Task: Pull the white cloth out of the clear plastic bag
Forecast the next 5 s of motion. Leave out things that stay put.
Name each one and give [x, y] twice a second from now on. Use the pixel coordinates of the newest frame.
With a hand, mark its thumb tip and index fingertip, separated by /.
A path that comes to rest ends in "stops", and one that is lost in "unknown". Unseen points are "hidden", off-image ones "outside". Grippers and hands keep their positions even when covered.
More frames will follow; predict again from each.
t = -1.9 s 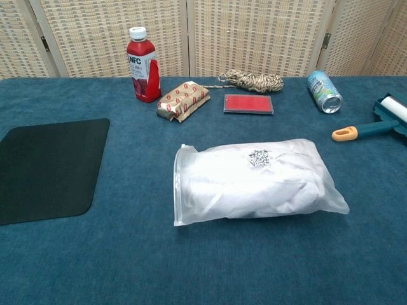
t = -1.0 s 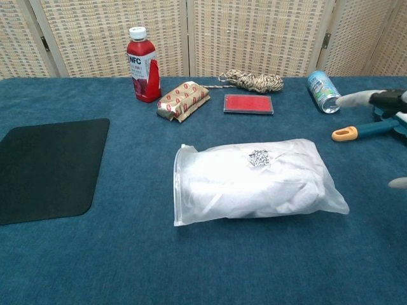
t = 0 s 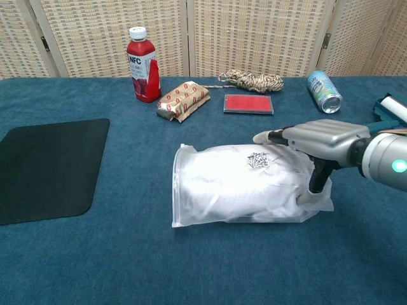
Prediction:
clear plastic bag: [249, 184] [242, 175] [225, 137] [194, 102] [179, 75] [163, 62] [157, 60] [157, 60] [156, 63] [173, 70] [192, 88]
white cloth: [247, 184] [238, 175] [221, 137] [192, 100] [178, 75] [166, 62] [163, 60] [164, 60] [163, 63] [172, 69] [180, 87]
left robot hand: outside outside outside [33, 86]/[46, 37] [72, 79]/[78, 27] [103, 75]/[108, 22] [122, 68]/[129, 25] [135, 51]/[138, 32] [139, 44]/[140, 33] [120, 55]/[122, 43] [103, 64]/[99, 55]
right robot hand: [298, 201]/[254, 140] [276, 189]/[251, 146] [267, 151]/[242, 100] [254, 122]/[226, 56] [247, 102]/[219, 30] [235, 91]/[210, 16] [228, 90]/[203, 12] [227, 92]/[204, 13] [227, 96]/[203, 18] [240, 102]/[216, 27] [251, 118]/[229, 54]

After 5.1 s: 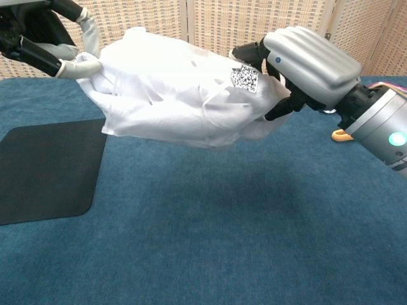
clear plastic bag: [196, 93] [179, 143] [176, 157] [176, 160] [177, 161] [178, 163] [210, 153] [277, 141] [308, 151] [319, 149] [319, 149]
white cloth: [181, 91] [163, 139] [159, 154] [159, 157] [159, 159] [158, 161] [167, 144] [169, 135] [155, 155] [146, 154] [137, 158]
left robot hand: [100, 65]/[94, 57] [108, 92]/[102, 85] [111, 109]/[104, 102] [110, 117]/[103, 110] [108, 119]/[101, 113] [104, 122]/[97, 116] [82, 118]/[75, 111] [75, 106]/[68, 100] [67, 100]/[60, 94] [53, 94]/[45, 88] [41, 93]/[32, 86]
right robot hand: [253, 121]/[231, 60] [263, 144]/[222, 74] [275, 157]/[243, 112] [261, 165]/[241, 141] [246, 166]/[234, 151] [244, 164]/[238, 156] [277, 144]/[275, 136] [336, 119]/[333, 111] [369, 112]/[367, 104] [380, 108]/[377, 100] [379, 107]/[377, 98]

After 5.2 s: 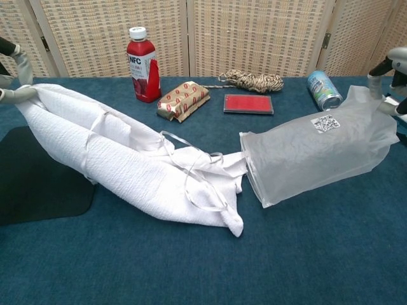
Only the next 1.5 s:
clear plastic bag: [319, 149] [323, 156] [323, 166] [323, 166]
white cloth: [134, 159] [130, 182] stops
left robot hand: [36, 92]/[27, 86] [29, 112]/[45, 33] [0, 105]/[15, 29] outside
right robot hand: [379, 106]/[376, 98] [387, 113]/[353, 41] outside outside

